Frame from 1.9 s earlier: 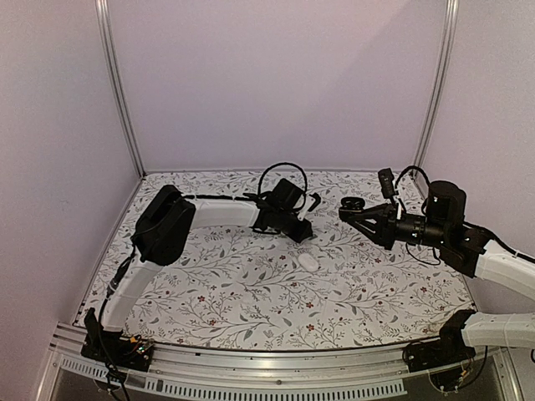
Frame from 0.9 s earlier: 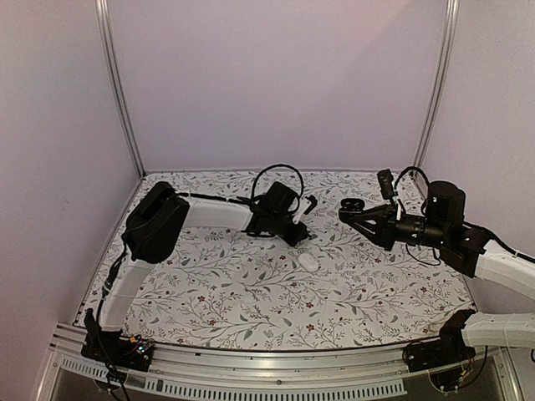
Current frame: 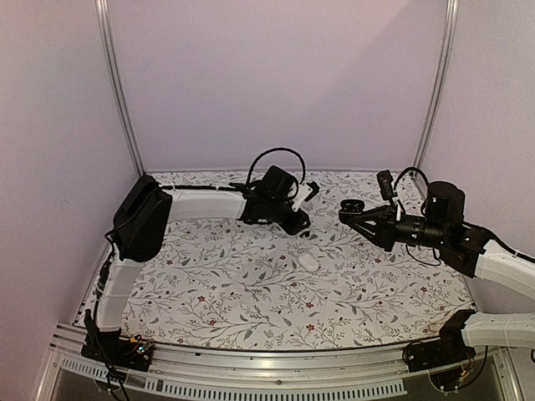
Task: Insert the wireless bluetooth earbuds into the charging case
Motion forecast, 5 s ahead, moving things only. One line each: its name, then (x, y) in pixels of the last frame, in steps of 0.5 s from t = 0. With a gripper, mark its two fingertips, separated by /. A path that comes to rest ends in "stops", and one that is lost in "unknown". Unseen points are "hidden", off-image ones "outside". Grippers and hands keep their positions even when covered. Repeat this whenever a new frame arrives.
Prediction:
robot's left gripper: (300, 218)/(308, 225) (300, 222)/(308, 232) (299, 226)/(307, 237) (298, 229)/(307, 239) (299, 229)/(307, 238) (301, 229)/(307, 236) (302, 230)/(305, 234) (285, 242)/(288, 245) (252, 265)/(256, 268) (242, 272)/(248, 280) (241, 270)/(248, 279)

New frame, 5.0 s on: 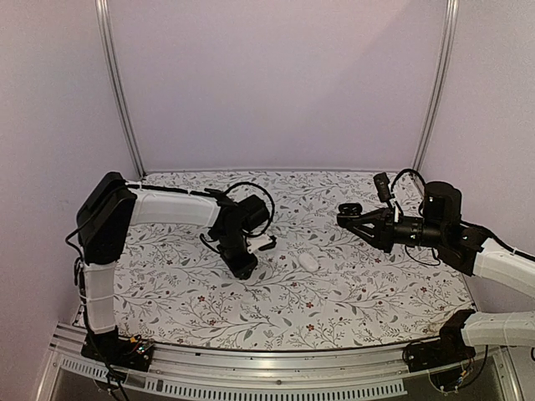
black charging case: (349, 214) (349, 214) (349, 214) (347, 214) (337, 221) (319, 240) (308, 254) (303, 264) stops
black earbud: hidden hidden hidden (247, 253) (256, 215) (277, 212) (299, 236) hidden hidden hidden hidden
robot's left gripper: (241, 270)/(248, 279) (242, 271)/(248, 278) (244, 272)/(247, 276) (247, 252)/(250, 256) (263, 198)/(267, 202) (280, 201)/(282, 210) (309, 236)/(309, 246) (316, 246)/(316, 254) stops
robot's right gripper: (348, 225)/(351, 222) (348, 225)/(351, 221) (348, 225)/(351, 221) (348, 225)/(350, 222) (336, 227)/(337, 223) (323, 254)/(320, 248) (313, 270)/(308, 262) (307, 278)/(302, 269) stops

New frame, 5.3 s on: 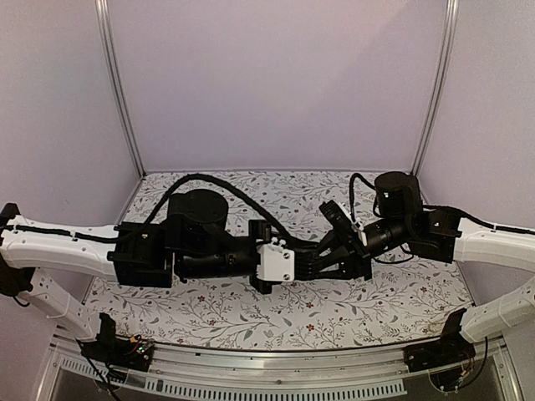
black charging case: (302, 261) (301, 260) (301, 260) (299, 247) (297, 234) (300, 227) (302, 221) stops
black earbud: hidden hidden hidden hidden (297, 229) (301, 222) (304, 215) hidden hidden hidden hidden
robot's left gripper: (316, 246)/(316, 257) (313, 242)/(313, 256) (311, 242)/(310, 259) (308, 235)/(308, 257) (276, 181)/(286, 200) (293, 194)/(302, 203) (295, 199)/(305, 206) (295, 207)/(303, 212) stops
robot's right gripper: (305, 275)/(301, 266) (305, 275)/(301, 266) (305, 274)/(301, 266) (302, 266)/(299, 258) (300, 246)/(301, 239) (302, 233)/(304, 228) stops

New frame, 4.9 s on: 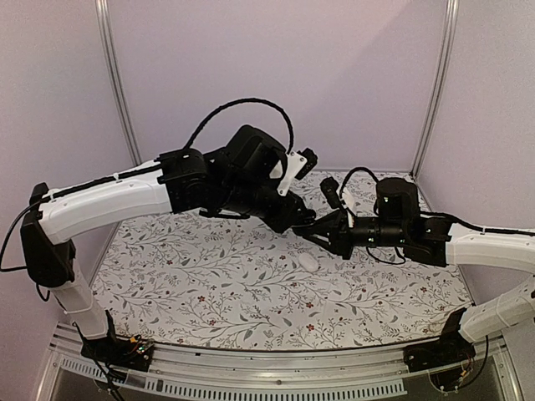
robot's left gripper: (296, 208)/(305, 214) (295, 204)/(304, 209) (297, 205)/(306, 210) (297, 208)/(305, 212) (300, 208)/(306, 212) (302, 207)/(308, 210) (304, 208)/(308, 210) (303, 206)/(307, 208) (302, 198)/(306, 200) (299, 200)/(307, 205) (300, 202)/(309, 207)

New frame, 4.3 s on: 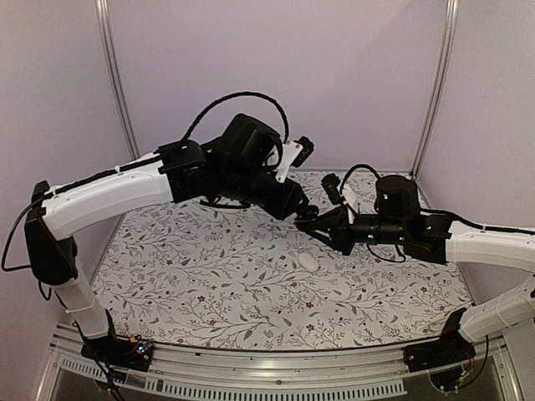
robot's left gripper: (300, 200)/(306, 203) (299, 200)/(308, 205) (300, 203)/(309, 208) (302, 206)/(309, 210) (304, 208)/(308, 210) (303, 203)/(305, 204) (298, 203)/(307, 209) (298, 196)/(308, 204) (304, 201)/(313, 208) (305, 202)/(314, 209) (308, 206)/(315, 212)

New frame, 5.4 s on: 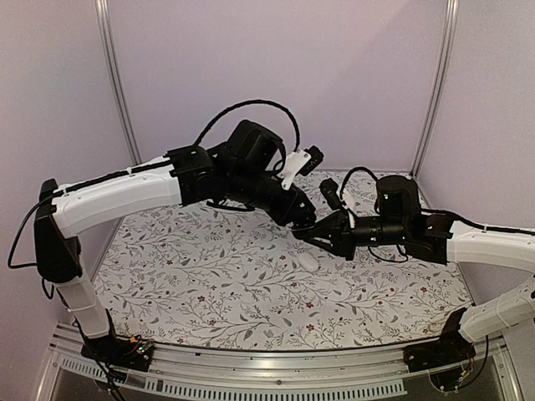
black charging case: (304, 226) (304, 224) (306, 222) (313, 222) (315, 223) (317, 224) stops
black earbud: (311, 213) (309, 209) (292, 207) (256, 251) (259, 262) (262, 272) (265, 283) stops
robot's left gripper: (310, 209)/(313, 211) (311, 206)/(312, 207) (290, 196)/(291, 197) (263, 246)/(264, 246) (262, 277)/(263, 278) (260, 268)/(271, 272) (242, 278)/(250, 290) (256, 279)/(263, 292) (263, 275)/(269, 286) (259, 280)/(265, 290) (262, 278)/(267, 285)
robot's right gripper: (304, 237)/(307, 231) (304, 236)/(307, 230) (307, 234)/(310, 228) (314, 233)/(317, 228) (316, 233)/(319, 228) (316, 233)/(319, 228) (318, 236)/(322, 231) stops

